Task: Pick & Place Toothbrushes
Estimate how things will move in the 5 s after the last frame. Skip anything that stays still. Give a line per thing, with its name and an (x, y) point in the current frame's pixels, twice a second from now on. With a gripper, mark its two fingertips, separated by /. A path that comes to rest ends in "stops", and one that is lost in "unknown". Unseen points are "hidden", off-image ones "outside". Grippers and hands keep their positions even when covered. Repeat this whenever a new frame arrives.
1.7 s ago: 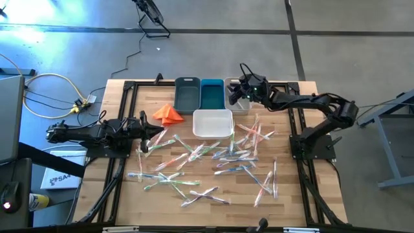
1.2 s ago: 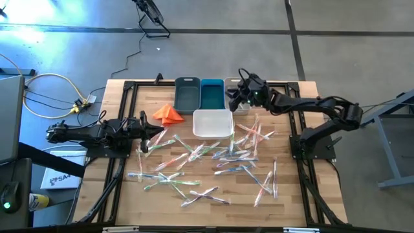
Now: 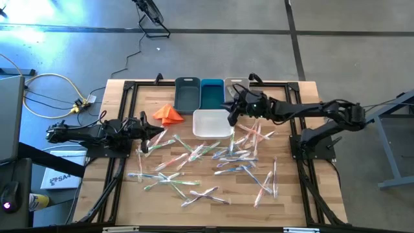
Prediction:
robot's right gripper: (223, 106)/(224, 105) (238, 119)/(239, 119) (243, 126)/(244, 126) (242, 129)/(242, 128) (256, 137)/(257, 137) (266, 145)/(266, 145) (268, 151)/(268, 151) (267, 150)/(268, 150) (266, 149)/(268, 148) (267, 154)/(272, 153) (277, 162)/(281, 161)

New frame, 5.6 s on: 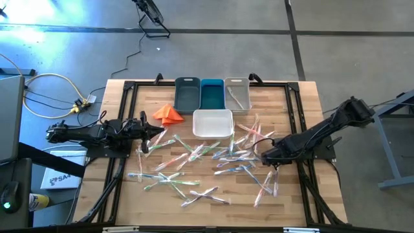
wrapped purple toothbrush: (276, 177) (278, 177) (278, 175) (275, 172) (272, 169) (267, 158) (259, 140) (248, 120) (227, 98) (213, 88) (209, 85)
robot's left gripper: (164, 129)/(164, 129) (164, 129)/(164, 129) (164, 129)/(164, 129) (164, 129)/(164, 129) (164, 129)/(164, 129) (164, 129)/(164, 129) (164, 129)/(164, 129) (163, 124)/(163, 124) (156, 109)/(156, 109) (154, 106)/(154, 106) (154, 106)/(154, 106)
robot's right gripper: (275, 163)/(279, 163) (277, 162)/(277, 162) (277, 163)/(278, 163) (277, 163)/(278, 163) (271, 156)/(272, 156) (263, 145)/(264, 145) (257, 131)/(257, 131) (242, 106)/(242, 105) (226, 84)/(226, 84) (217, 76)/(218, 75) (208, 71)/(209, 71)

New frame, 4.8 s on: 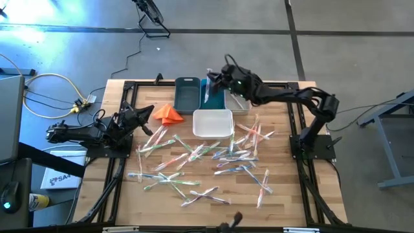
wrapped purple toothbrush: (208, 86) (209, 85) (208, 90) (207, 93) (210, 94) stops
robot's right gripper: (209, 73)/(209, 73) (211, 73)/(211, 73) (206, 80)/(207, 80) (207, 83)/(209, 82) (212, 84)/(216, 83) (217, 83)/(221, 81) (229, 91)/(230, 90) (244, 102)/(244, 101) (245, 111)/(245, 111) (242, 120)/(242, 120) (241, 121)/(241, 121)

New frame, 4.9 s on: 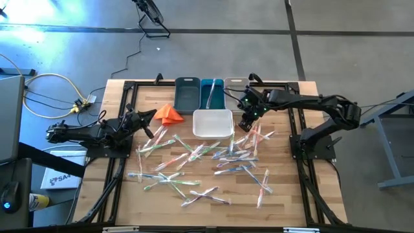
robot's right gripper: (242, 121)/(242, 121) (239, 120)/(239, 120) (238, 125)/(238, 125) (242, 117)/(242, 117) (246, 112)/(246, 112) (250, 115)/(252, 113) (252, 127)/(254, 124) (255, 133)/(257, 130) stops

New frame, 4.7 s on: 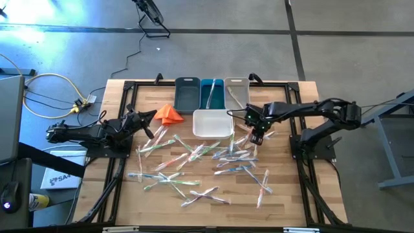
wrapped pink toothbrush: (253, 132) (253, 132) (251, 130) (246, 114) (244, 99) (226, 97) (221, 97) stops
robot's left gripper: (157, 111)/(157, 111) (157, 111)/(157, 111) (157, 111)/(157, 111) (156, 109)/(156, 109) (156, 109)/(156, 109) (157, 110)/(157, 110) (156, 109)/(156, 109) (162, 110)/(162, 110) (167, 112)/(167, 112) (171, 106)/(171, 106) (171, 97)/(171, 97)
robot's right gripper: (254, 135)/(255, 131) (256, 136)/(256, 133) (255, 133)/(255, 133) (250, 119)/(250, 119) (245, 99)/(245, 98) (226, 101)/(226, 100) (222, 98)/(222, 98) stops

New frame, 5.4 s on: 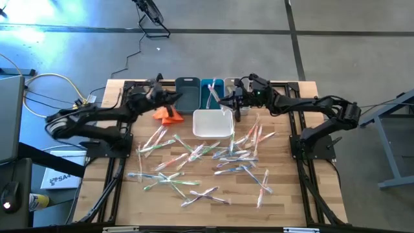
wrapped pink toothbrush: (217, 100) (218, 99) (219, 99) (227, 82) (234, 82) (235, 90) (235, 93) stops
robot's left gripper: (186, 93)/(186, 93) (204, 93)/(204, 93) (204, 93)/(204, 93) (202, 94)/(202, 94) (200, 92)/(200, 92) (200, 91)/(200, 91) (200, 90)/(200, 90) (199, 90)/(199, 90) (199, 90)/(199, 90) (199, 100)/(199, 100) (186, 106)/(186, 106)
robot's right gripper: (219, 102)/(219, 101) (219, 101)/(219, 101) (220, 101)/(220, 100) (229, 85)/(229, 84) (236, 87)/(236, 86) (237, 95)/(238, 94) (237, 94)/(240, 91) (235, 89)/(236, 87) (232, 93)/(232, 92) stops

